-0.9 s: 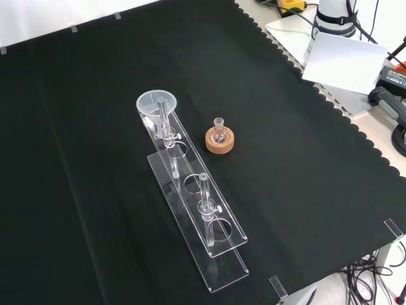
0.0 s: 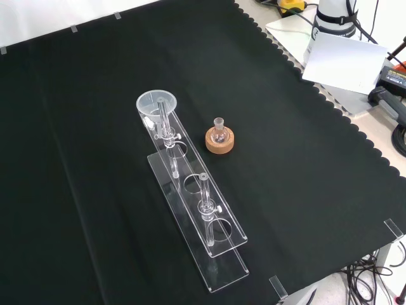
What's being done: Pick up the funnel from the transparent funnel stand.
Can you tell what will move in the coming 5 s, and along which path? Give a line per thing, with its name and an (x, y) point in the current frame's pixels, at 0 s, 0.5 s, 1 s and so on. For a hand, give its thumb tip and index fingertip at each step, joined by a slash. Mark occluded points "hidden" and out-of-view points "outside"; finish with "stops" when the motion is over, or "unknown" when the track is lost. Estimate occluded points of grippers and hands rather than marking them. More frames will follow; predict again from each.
five-fingered robot hand: outside outside outside outside (176, 46)/(127, 41) (185, 73)/(129, 66) (194, 97)/(130, 92) (198, 111)/(134, 113) (195, 110)/(132, 114) (190, 111)/(130, 116) (186, 112)/(129, 118)

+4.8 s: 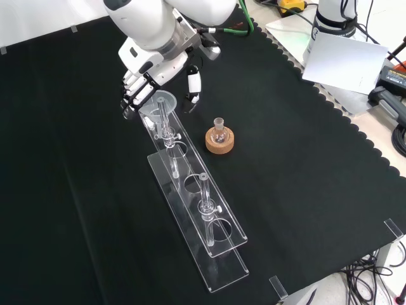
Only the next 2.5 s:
translucent plastic funnel: (157, 109) (157, 109) (158, 107) (160, 97) (164, 69) (170, 45)
five-fingered robot hand: (187, 111)/(128, 118) (184, 113)/(131, 120) (181, 113)/(134, 117) (178, 104)/(136, 102) (182, 78)/(137, 71) (188, 55)/(141, 46)

